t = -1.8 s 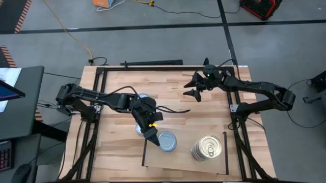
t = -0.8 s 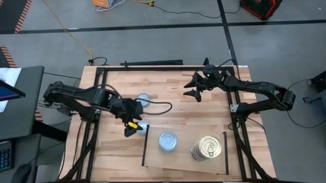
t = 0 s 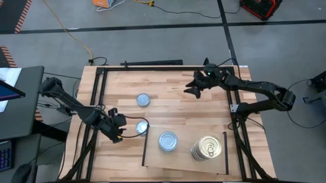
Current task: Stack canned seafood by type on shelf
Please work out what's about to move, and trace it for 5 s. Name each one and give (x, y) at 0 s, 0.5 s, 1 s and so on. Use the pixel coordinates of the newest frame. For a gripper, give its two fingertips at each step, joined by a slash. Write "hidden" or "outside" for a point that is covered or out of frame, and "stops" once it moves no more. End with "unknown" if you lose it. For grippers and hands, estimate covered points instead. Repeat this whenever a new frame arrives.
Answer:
small silver can with green label: (143, 128) (143, 128) (143, 128) (143, 128) (143, 127) (143, 126) (135, 125) stops
robot's left gripper: (125, 123)/(126, 129) (130, 121)/(131, 127) (130, 120)/(131, 126) (136, 126)/(134, 131) (139, 126)/(136, 130) (139, 127)/(138, 128) (133, 128)/(133, 128) (131, 131)/(131, 131) (133, 121)/(131, 129) (137, 119)/(133, 128) (135, 122)/(133, 127)
robot's right gripper: (184, 91)/(185, 87) (185, 91)/(188, 87) (183, 86)/(184, 81) (181, 87)/(183, 82) (179, 85)/(180, 79) (179, 84)/(180, 79) (179, 86)/(180, 81) stops

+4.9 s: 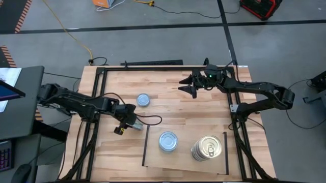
small silver can with green label: (135, 126) (139, 126) (142, 126) (149, 128) (157, 132) (166, 136) (168, 139) stops
robot's left gripper: (135, 122)/(132, 127) (133, 115)/(132, 119) (138, 119)/(135, 123) (154, 120)/(152, 124) (162, 129)/(161, 132) (168, 134)/(167, 137) (164, 135)/(164, 138) (164, 135)/(164, 139) (159, 137)/(160, 142) (154, 140)/(154, 145) (146, 109)/(146, 118)
robot's right gripper: (178, 88)/(179, 83) (178, 88)/(179, 83) (181, 84)/(182, 78) (189, 79)/(189, 73) (192, 83)/(193, 77) stops

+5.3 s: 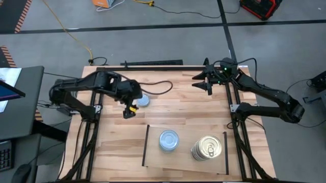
small silver can with green label: (143, 100) (143, 100) (143, 100) (144, 99) (145, 97) (137, 97) (133, 96) stops
robot's left gripper: (137, 98)/(138, 108) (133, 97)/(134, 104) (134, 98)/(134, 105) (142, 102)/(139, 107) (140, 102)/(140, 102) (134, 105)/(134, 105) (133, 100)/(133, 100) (132, 91)/(133, 97) (130, 87)/(133, 93) (124, 86)/(129, 91) (127, 88)/(131, 94)
robot's right gripper: (192, 84)/(192, 78) (191, 86)/(190, 79) (189, 91)/(188, 84) (187, 98)/(187, 91) (187, 100)/(186, 93) (187, 100)/(186, 93) (186, 100)/(186, 93) (186, 99)/(185, 92) (170, 96)/(171, 89) (153, 97)/(155, 91) (144, 101)/(146, 96)

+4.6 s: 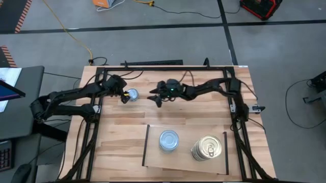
small silver can with green label: (132, 95) (132, 95) (132, 95) (133, 95) (135, 96) (139, 96) (143, 96) (144, 99) (143, 104) (143, 108) (143, 108)
robot's left gripper: (124, 87)/(128, 92) (127, 87)/(131, 92) (127, 87)/(130, 89) (117, 86)/(120, 88) (128, 92)/(130, 95) (136, 96)/(137, 100) (136, 92)/(137, 96) (140, 94)/(141, 98) (141, 96)/(141, 100) (137, 99)/(137, 103) (136, 101)/(137, 104)
robot's right gripper: (149, 97)/(151, 92) (142, 101)/(144, 95) (141, 99)/(143, 92) (143, 99)/(145, 92) (148, 101)/(149, 94) (152, 101)/(154, 94) (152, 99)/(154, 93) (148, 102)/(149, 94) (140, 98)/(142, 90) (142, 97)/(144, 88) (153, 97)/(156, 90)

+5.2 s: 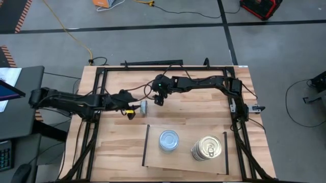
small silver can with green label: (144, 107) (144, 101) (144, 99) (144, 97) (143, 99) (143, 105) (142, 111) (153, 119) (161, 127) (166, 133) (168, 136)
robot's left gripper: (138, 101)/(141, 106) (141, 95)/(147, 102) (140, 91)/(148, 96) (140, 94)/(145, 98) (142, 96)/(145, 98) (144, 99)/(144, 102) (141, 109)/(138, 112) (154, 116)/(151, 118) (163, 124)/(162, 125) (164, 132)/(164, 134) (165, 131)/(165, 134)
robot's right gripper: (154, 97)/(156, 89) (157, 95)/(160, 88) (157, 95)/(160, 87) (157, 95)/(160, 87) (161, 95)/(163, 87) (165, 89)/(168, 81) (170, 86)/(173, 76) (182, 87)/(185, 77) (188, 88)/(191, 79) stops

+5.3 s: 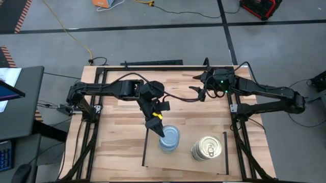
robot's left gripper: (163, 134)/(163, 137) (162, 138)/(162, 141) (161, 139)/(161, 141) (159, 140)/(160, 143) (157, 143)/(158, 146) (155, 144)/(157, 147) (153, 139)/(154, 142) (148, 114)/(145, 123) (144, 100)/(144, 109) (142, 91)/(145, 99) (139, 86)/(142, 93)
robot's right gripper: (189, 87)/(193, 78) (189, 86)/(192, 78) (189, 86)/(192, 78) (188, 91)/(191, 82) (187, 90)/(190, 81) (187, 90)/(190, 81) (188, 90)/(190, 81) (187, 90)/(190, 81) (186, 93)/(188, 84) (182, 95)/(184, 86) (180, 99)/(182, 90)

